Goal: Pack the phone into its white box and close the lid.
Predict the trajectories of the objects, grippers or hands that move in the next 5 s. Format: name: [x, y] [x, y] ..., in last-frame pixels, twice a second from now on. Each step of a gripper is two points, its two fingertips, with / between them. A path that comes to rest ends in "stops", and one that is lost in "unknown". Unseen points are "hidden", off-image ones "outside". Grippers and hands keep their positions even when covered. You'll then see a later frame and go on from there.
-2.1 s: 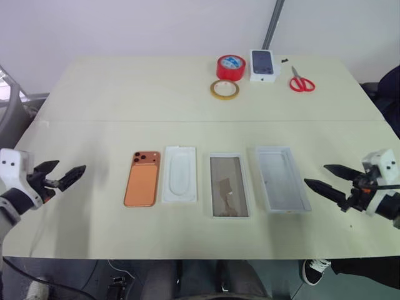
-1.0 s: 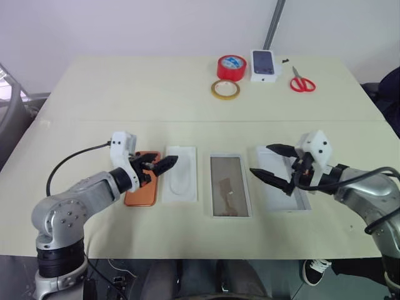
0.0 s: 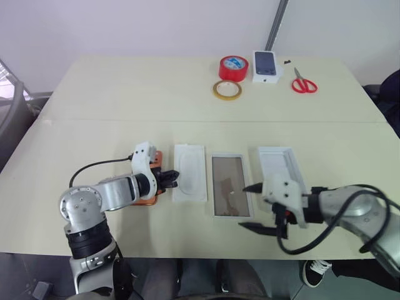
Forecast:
white insert tray: [189, 173] [184, 155] [182, 145] [194, 155] [201, 163] stops
white box base with brown interior: [229, 186] [225, 180] [209, 169] [201, 164] stops
left gripper: [179, 173]/[177, 184] [173, 155]/[171, 162] [171, 146]/[169, 150] [187, 151]/[184, 156] [175, 151]/[163, 152] [155, 160]/[137, 153] [140, 171]/[122, 168] [143, 176]/[123, 178] [156, 180]/[136, 183] [154, 179]/[142, 182] [145, 174]/[142, 178]
right gripper: [238, 224]/[242, 190] [225, 218]/[228, 203] [209, 200]/[212, 188] [217, 187]/[221, 168] [213, 165]/[216, 156] [199, 155]/[201, 154] [177, 163]/[179, 162] [162, 173]/[163, 171] [159, 178]/[159, 176] [160, 178]/[160, 176] [166, 176]/[167, 173]

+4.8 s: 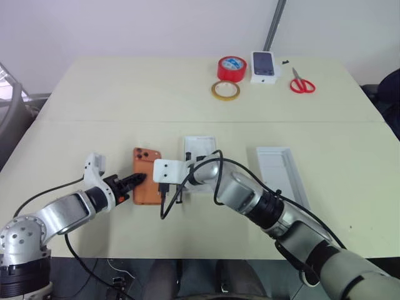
orange phone: [148, 176] [152, 173] [183, 165] [203, 161] [204, 162] [206, 163] [224, 172] [249, 185] [259, 191] stops
white insert tray: [201, 163] [201, 163] [201, 163] [201, 163] [204, 163] [206, 164] [225, 172] [250, 186] [260, 191] stops
white box base with brown interior: [201, 164] [201, 164] [201, 164] [202, 164] [204, 164] [206, 164] [225, 173] [250, 186] [260, 191] stops
white box lid with orange phone picture: [283, 179] [283, 179] [283, 179] [283, 179] [283, 179] [283, 179] [288, 181] [303, 185] [301, 178] [282, 158] [264, 139]
left gripper: [146, 175]/[143, 179] [150, 171]/[147, 175] [181, 163]/[178, 167] [201, 158]/[197, 162] [196, 160]/[193, 164] [191, 162]/[189, 165] [206, 171]/[205, 173] [230, 182]/[229, 183] [230, 179]/[228, 180] [213, 171]/[212, 172] [197, 163]/[195, 165]
right gripper: [161, 178]/[162, 176] [179, 172]/[180, 169] [224, 165]/[225, 163] [248, 160]/[249, 158] [236, 162]/[237, 160] [225, 164]/[226, 162] [238, 171]/[240, 169] [267, 183]/[268, 181] [276, 179]/[284, 175] [264, 161]/[271, 160] [252, 143]/[257, 145]

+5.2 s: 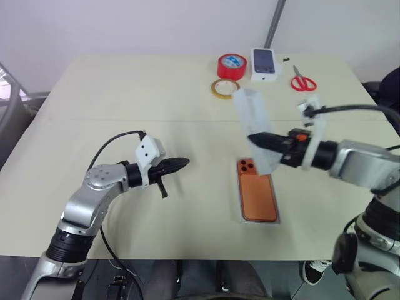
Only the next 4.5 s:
white box lid with orange phone picture: [257, 131] [212, 173] [235, 181] [243, 184] [247, 185] [256, 187] [262, 188] [261, 189] stops
left gripper: [190, 160]/[189, 162] [192, 157]/[191, 159] [229, 168]/[228, 170] [230, 173]/[229, 175] [226, 182]/[225, 183] [234, 184]/[233, 186] [241, 187]/[239, 189] [239, 178]/[238, 180] [237, 169]/[236, 170] [212, 149]/[211, 152]
right gripper: [247, 136]/[251, 139] [206, 165]/[211, 169] [251, 165]/[255, 165] [274, 176]/[277, 171] [272, 186]/[274, 183] [276, 193]/[278, 191] [279, 201]/[281, 198] [276, 199]/[277, 197] [273, 198]/[274, 196] [278, 181]/[279, 179]

